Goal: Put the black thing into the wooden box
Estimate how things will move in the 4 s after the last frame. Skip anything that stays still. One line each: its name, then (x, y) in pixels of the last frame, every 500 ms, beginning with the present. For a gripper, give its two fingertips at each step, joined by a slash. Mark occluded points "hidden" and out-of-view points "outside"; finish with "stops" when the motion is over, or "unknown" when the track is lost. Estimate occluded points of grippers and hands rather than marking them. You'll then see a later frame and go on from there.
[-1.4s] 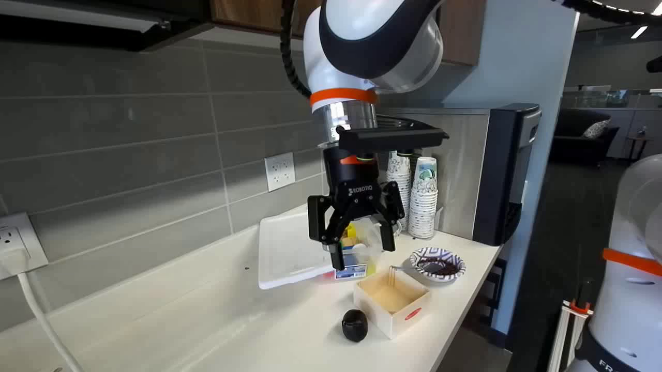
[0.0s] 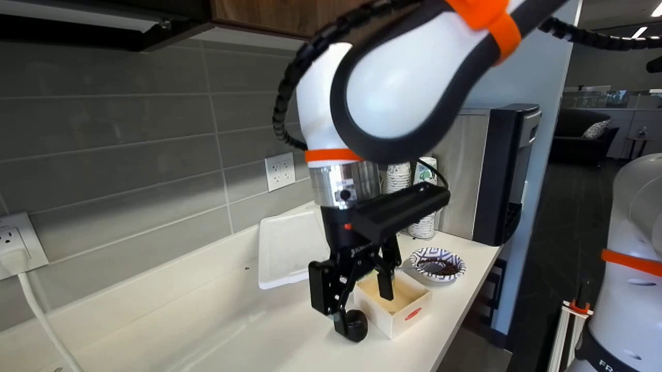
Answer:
gripper: (385, 296)/(345, 328) (378, 323)/(343, 358) (372, 324)/(339, 352) (363, 316)/(331, 341) (359, 321)/(327, 345) (351, 328)/(334, 340) (343, 335)/(341, 336) (337, 313)/(337, 313) (354, 279)/(354, 279)

